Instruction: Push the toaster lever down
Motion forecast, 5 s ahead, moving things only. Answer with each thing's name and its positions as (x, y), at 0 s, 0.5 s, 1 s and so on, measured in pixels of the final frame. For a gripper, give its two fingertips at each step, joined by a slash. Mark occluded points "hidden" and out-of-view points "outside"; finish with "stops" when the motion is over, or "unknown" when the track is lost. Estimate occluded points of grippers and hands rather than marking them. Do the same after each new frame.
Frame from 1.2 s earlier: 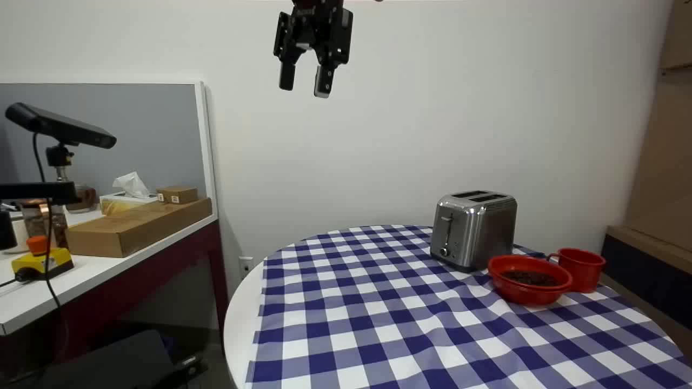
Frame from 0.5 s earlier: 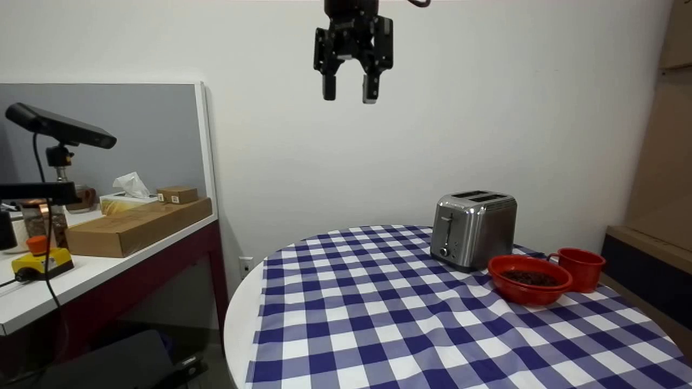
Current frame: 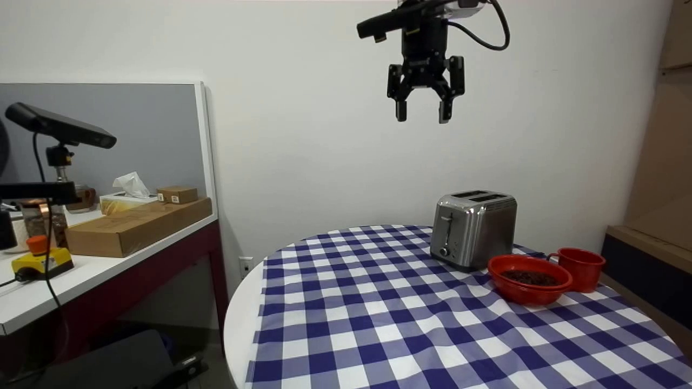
black toaster lever: (446, 219) (446, 219) (446, 219) (446, 219) (446, 220) (446, 220) (446, 221) (444, 231) (443, 242) stops
black robot gripper: (401, 120)/(444, 122) (424, 141)/(464, 140) (432, 165)/(455, 165) (440, 183)/(453, 183) (446, 197)/(451, 197) (444, 208)/(450, 208) (442, 218)/(448, 219) (441, 228)/(446, 229) (440, 239)/(444, 240) (430, 211)/(447, 216) (419, 183)/(449, 192)

